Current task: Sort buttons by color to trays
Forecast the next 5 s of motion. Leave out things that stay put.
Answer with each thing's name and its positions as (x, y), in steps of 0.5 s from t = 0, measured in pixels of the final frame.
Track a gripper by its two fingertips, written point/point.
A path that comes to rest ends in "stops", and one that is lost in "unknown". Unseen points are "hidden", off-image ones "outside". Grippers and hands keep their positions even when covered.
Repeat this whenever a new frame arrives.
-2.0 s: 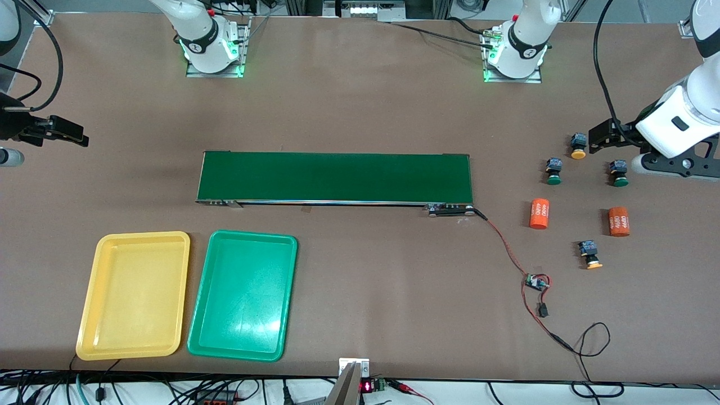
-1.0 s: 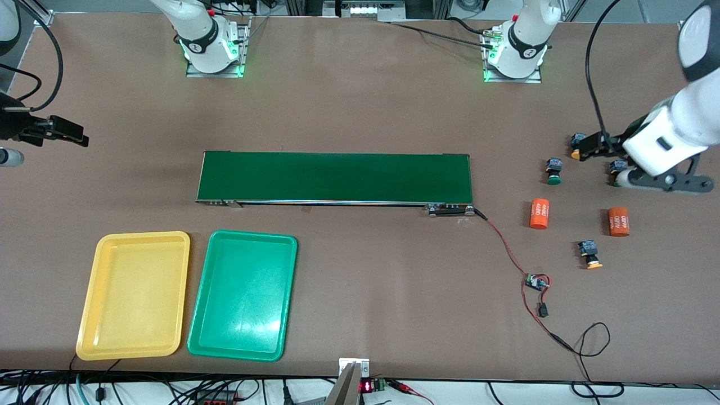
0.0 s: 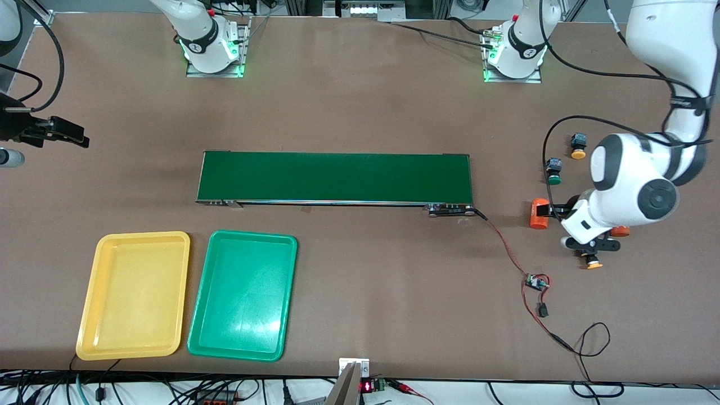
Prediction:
orange cylinder: (540, 214) (541, 215) (541, 217) (493, 193) (450, 175) (431, 172) (427, 175) (421, 176) (415, 176) (408, 175) (402, 175)
robot's left gripper: (540, 213)/(571, 215) (523, 212)/(550, 214) (530, 214)/(545, 217) (504, 188)/(515, 201) (442, 159)/(444, 176) (434, 165)/(434, 181) (444, 160)/(449, 191) (460, 164)/(476, 194) (502, 176)/(536, 193) (556, 211)/(592, 220) (570, 248)/(603, 247)
robot's right gripper: (44, 144)/(86, 144) (46, 147)/(88, 148) (46, 148)/(88, 148) (46, 148)/(88, 148) (46, 148)/(88, 149) (46, 148)/(88, 149) (47, 148)/(88, 149) (47, 148)/(89, 149) (49, 148)/(91, 150) (55, 148)/(96, 149) (79, 139)/(118, 140)

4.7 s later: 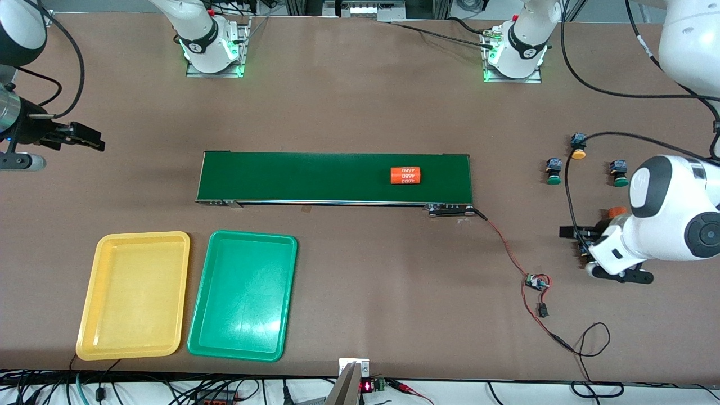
orange cylinder: (405, 175) (399, 175) (393, 175) (387, 175) (380, 175) (374, 175) (367, 175) (361, 174) (355, 174) (349, 174) (343, 174)
yellow push button: (589, 254) (589, 254) (588, 253) (561, 236) (502, 199) hidden hidden (424, 172) (418, 172) (412, 172) (406, 172)
robot's left gripper: (562, 233)/(597, 237) (574, 254)/(605, 252) (574, 254)/(593, 253) (568, 238)/(581, 239) (494, 195)/(508, 196) (431, 170)/(444, 172) (422, 171)/(451, 173) (459, 178)/(493, 178) (534, 190)/(568, 192) (570, 179)/(601, 181) (547, 168)/(574, 170)
robot's right gripper: (61, 146)/(102, 147) (107, 133)/(147, 135) (144, 135)/(182, 137) (149, 137)/(187, 138) (142, 146)/(180, 148) (137, 150)/(174, 153) (138, 150)/(176, 152) (123, 153)/(160, 156) (146, 138)/(182, 142) (171, 131)/(207, 135) (167, 131)/(203, 136)

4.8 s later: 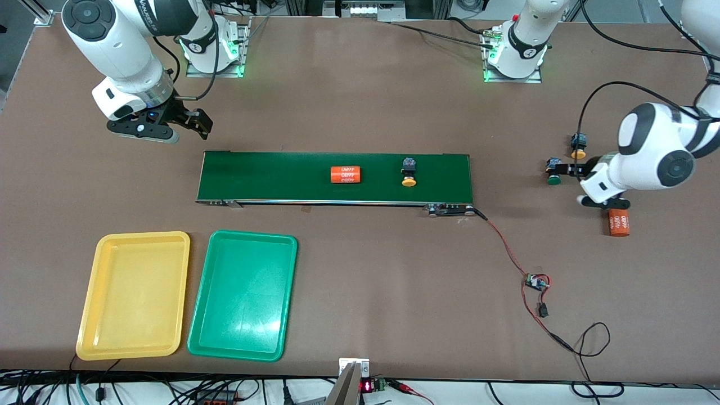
orange cylinder: (345, 174) (339, 174) (333, 174) (328, 174) (322, 174) (315, 174) (309, 174) (303, 174) (297, 174) (290, 174) (284, 174)
yellow push button: (408, 172) (403, 172) (396, 172) (391, 172) (385, 172) (379, 172) (373, 172) (366, 171) (360, 171) (353, 171) (347, 171)
green push button: (554, 171) (554, 171) (555, 172) (553, 180) (546, 190) hidden hidden hidden (421, 171) (415, 170) (408, 170)
robot's left gripper: (557, 170)/(585, 173) (542, 168)/(568, 171) (545, 172)/(564, 174) (548, 183)/(560, 185) (522, 193)/(536, 195) (451, 182)/(465, 183) (428, 174)/(441, 173) (417, 173)/(442, 172) (439, 184)/(473, 182) (486, 198)/(524, 199) (556, 212)/(593, 216)
robot's right gripper: (167, 131)/(203, 137) (168, 131)/(204, 136) (165, 131)/(202, 136) (166, 126)/(202, 130) (158, 131)/(194, 134) (175, 131)/(210, 133) (206, 137)/(240, 141) (231, 145)/(263, 147) (254, 151)/(286, 154) (280, 157)/(311, 162) (293, 159)/(323, 165)

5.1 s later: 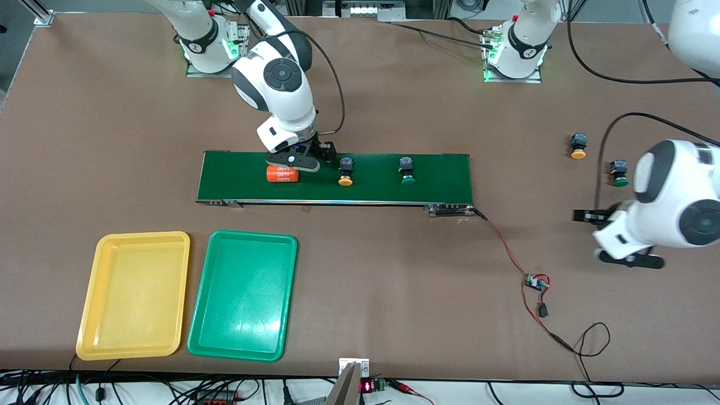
orange cylinder: (282, 173) (276, 173) (269, 173) (263, 173) (256, 173) (250, 173) (244, 173) (237, 173) (231, 173) (224, 173) (218, 172)
yellow push button: (345, 171) (339, 171) (333, 171) (327, 171) (320, 171) (313, 173) (305, 178) (231, 198) (158, 217) (119, 237) (125, 254)
green push button: (406, 170) (400, 170) (394, 170) (387, 170) (381, 170) (375, 170) (369, 170) (362, 170) (356, 170) (349, 170) (343, 170)
orange cylinder: hidden (619, 222) (617, 222) (615, 223) (605, 229) (556, 225) (472, 206) (456, 192) (440, 178) (428, 172) (423, 177)
robot's left gripper: (576, 216)/(614, 219) (611, 210)/(644, 215) (608, 218)/(637, 224) (608, 217)/(624, 221) (605, 224)/(622, 229) (559, 223)/(572, 235) (472, 196)/(476, 213) (444, 167)/(444, 183) (442, 163)/(443, 186) (483, 165)/(501, 194) (544, 181)/(581, 194)
robot's right gripper: (294, 159)/(325, 164) (296, 161)/(326, 167) (299, 162)/(330, 168) (300, 163)/(330, 168) (301, 166)/(331, 169) (303, 171)/(324, 174) (297, 181)/(310, 183) (222, 199)/(238, 201) (130, 216)/(146, 217) (109, 244)/(125, 244) (115, 260)/(130, 260)

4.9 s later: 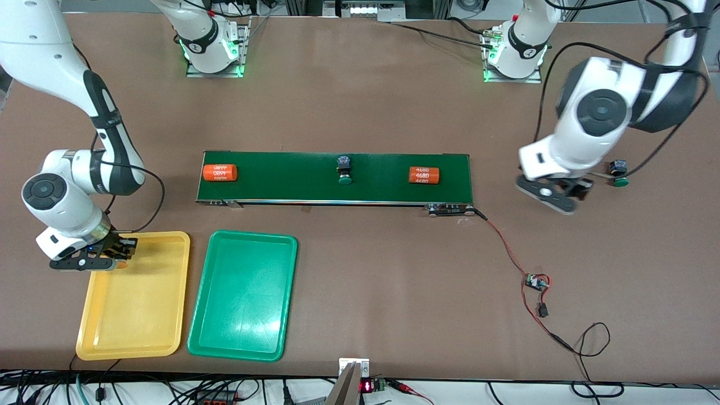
orange cylinder: (219, 172) (214, 172) (207, 172) (198, 174) (182, 179) (167, 184) stops
green push button: (344, 170) (337, 170) (332, 170) (326, 170) (319, 170) (313, 170) (306, 170) (299, 170) (293, 170) (286, 170) (280, 170)
orange cylinder: (424, 175) (417, 179) (412, 178) (406, 177) (399, 177) (393, 177) (386, 176) (379, 176) (372, 175) (365, 175) (359, 175)
yellow push button: hidden (578, 146) (578, 146) (578, 148) (578, 154) (578, 159) (526, 164) (461, 169) (445, 172) (431, 174) (418, 177)
robot's left gripper: (532, 178)/(566, 195) (568, 159)/(604, 162) (571, 139)/(603, 139) (564, 142)/(591, 143) (571, 144)/(583, 146) (579, 152)/(592, 155) (519, 163)/(532, 168) (457, 165)/(470, 169) (427, 168)/(439, 170) (433, 169)/(460, 173) (524, 187)/(556, 189)
robot's right gripper: (113, 257)/(128, 257) (114, 262)/(130, 262) (98, 263)/(129, 263) (105, 230)/(139, 231) (157, 189)/(193, 189) (219, 162)/(253, 163) (249, 148)/(282, 150) (271, 147)/(301, 149) (275, 153)/(304, 154) (267, 161)/(296, 163) (267, 167)/(290, 169)

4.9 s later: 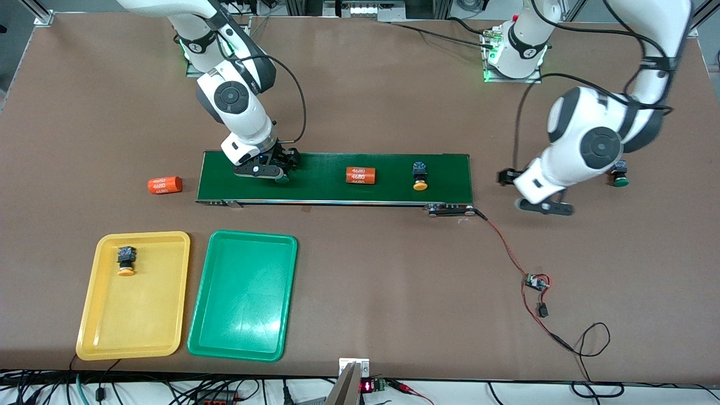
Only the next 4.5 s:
green push button: (281, 170) (275, 172) (231, 205) (198, 241) (209, 251) (222, 259) (227, 263) stops
orange cylinder: (360, 175) (354, 175) (346, 175) (339, 175) (332, 175) (325, 175) (319, 175) (313, 175) (305, 174) (298, 174)
yellow push button: (420, 177) (413, 177) (406, 177) (399, 176) (392, 175) (385, 175) (379, 175) (372, 175) (365, 175) (358, 175)
green push button: (619, 173) (619, 173) (619, 173) (619, 173) (622, 180) (594, 189) (506, 184) (454, 184) (440, 185) (433, 185)
robot's left gripper: (502, 183)/(534, 187) (582, 180)/(615, 180) (608, 166)/(637, 170) (604, 168)/(627, 172) (616, 172)/(628, 174) (590, 182)/(603, 188) (498, 176)/(510, 182) (441, 174)/(453, 178) (437, 172)/(463, 182) (497, 179)/(532, 186)
robot's right gripper: (266, 166)/(292, 168) (269, 172)/(281, 173) (231, 202)/(246, 203) (187, 240)/(202, 241) (208, 256)/(222, 255) (212, 263)/(226, 263) (216, 264)/(234, 264) (203, 262)/(234, 262) (187, 241)/(221, 242) (210, 193)/(243, 197)

